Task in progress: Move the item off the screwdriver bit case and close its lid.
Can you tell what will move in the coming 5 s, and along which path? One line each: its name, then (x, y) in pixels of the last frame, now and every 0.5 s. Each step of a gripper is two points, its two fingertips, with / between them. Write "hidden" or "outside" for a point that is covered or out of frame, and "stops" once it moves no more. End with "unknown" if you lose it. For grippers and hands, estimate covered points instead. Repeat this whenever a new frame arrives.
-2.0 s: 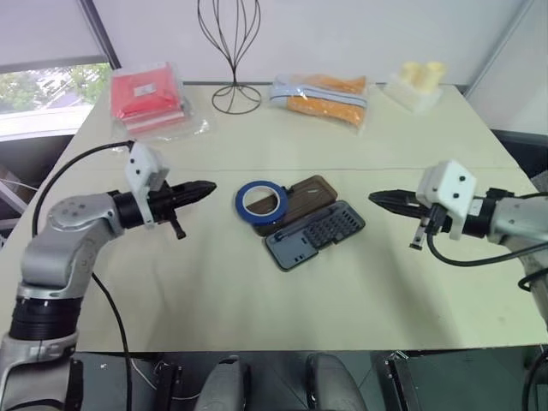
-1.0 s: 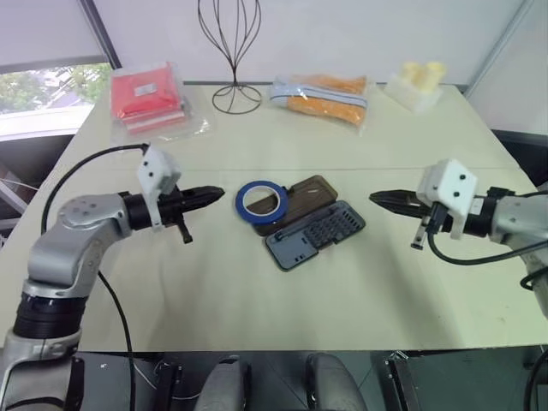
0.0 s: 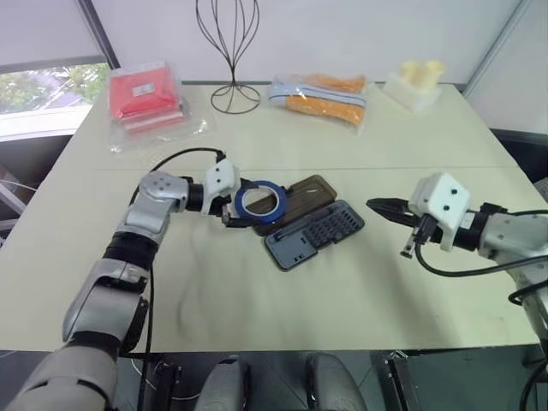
blue tape roll: (261, 202) (261, 202) (259, 199) (168, 154) (86, 223) (78, 226) (73, 229) (75, 227) (67, 231) stops
left gripper: (261, 186)/(262, 222) (270, 192)/(269, 227) (273, 202)/(271, 214) (181, 146)/(188, 152) (87, 207)/(97, 209) (161, 190)/(181, 201) (225, 182)/(251, 204) (227, 189)/(251, 212) (221, 185)/(246, 208) (219, 178)/(246, 199) (217, 178)/(244, 199)
right gripper: (366, 204)/(366, 201) (367, 204)/(368, 202) (367, 205)/(368, 202) (354, 212)/(355, 210) (337, 211)/(338, 208) (336, 196)/(349, 177) (323, 183)/(344, 152) (316, 176)/(328, 151) (314, 186)/(321, 159) (317, 193)/(319, 178) (325, 202)/(325, 194)

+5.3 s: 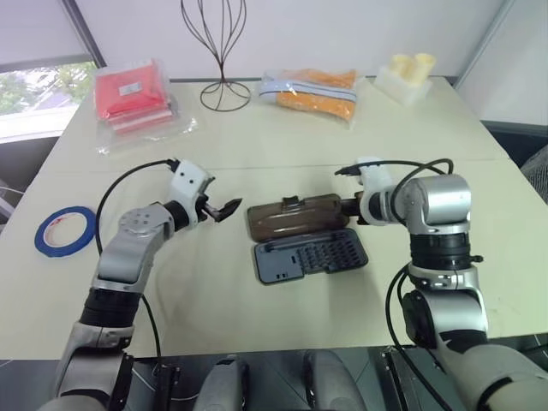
screwdriver bit case with brown lid: (306, 238) (306, 252) (306, 255) (302, 254) (298, 258) (301, 275) (304, 280) (305, 271) (311, 278) (318, 292) (318, 290)
right gripper: (330, 208)/(329, 203) (331, 217)/(330, 212) (342, 227)/(340, 214) (341, 229)/(339, 215) (340, 233)/(338, 222) (336, 242)/(335, 234) (337, 245)/(336, 236) (346, 245)/(344, 234) (349, 251)/(348, 243) stops

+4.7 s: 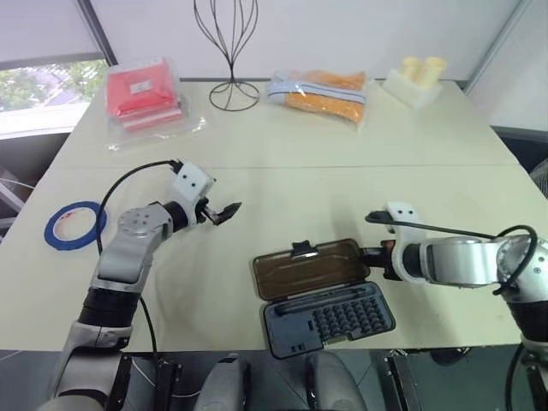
screwdriver bit case with brown lid: (321, 296) (316, 286) (311, 275) (306, 265) (307, 262) stops
left gripper: (216, 180)/(241, 202) (217, 180)/(242, 203) (218, 180)/(243, 204) (219, 181)/(244, 205) (222, 182)/(247, 206) (231, 191)/(254, 215) (253, 230)/(265, 245) (274, 270)/(275, 275) (283, 275)/(282, 278) (280, 274)/(279, 277) (276, 272)/(275, 276)
right gripper: (351, 258)/(350, 252) (350, 252)/(349, 244) (349, 247)/(347, 236) (348, 240)/(345, 227) (342, 230)/(341, 222) (340, 212)/(341, 205) (336, 208)/(349, 191) (332, 204)/(357, 178) (323, 210)/(340, 182) (315, 225)/(329, 201) (313, 222)/(320, 212)

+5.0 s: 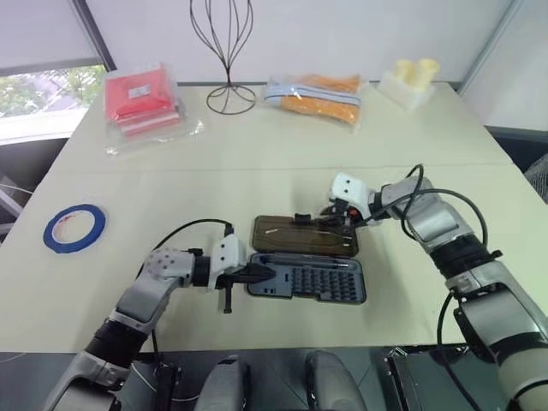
screwdriver bit case with brown lid: (306, 259) (304, 258) (306, 246) (301, 244) (300, 245) (301, 246) (303, 264) stops
left gripper: (276, 272)/(275, 276) (268, 265)/(267, 269) (241, 212)/(241, 214) (241, 198)/(241, 200) (267, 210)/(267, 213) (271, 212)/(271, 215) (283, 234)/(282, 237) (284, 260)/(283, 264) (292, 221)/(291, 224) (303, 222)/(302, 225) (303, 228)/(302, 231)
right gripper: (313, 222)/(320, 212) (315, 223)/(320, 218) (320, 211)/(322, 203) (318, 211)/(319, 201) (313, 213)/(318, 196) (337, 219)/(349, 175) (378, 226)/(396, 184) (373, 245)/(390, 202) (330, 267)/(335, 236) (302, 287)/(304, 265) (300, 288)/(302, 268)

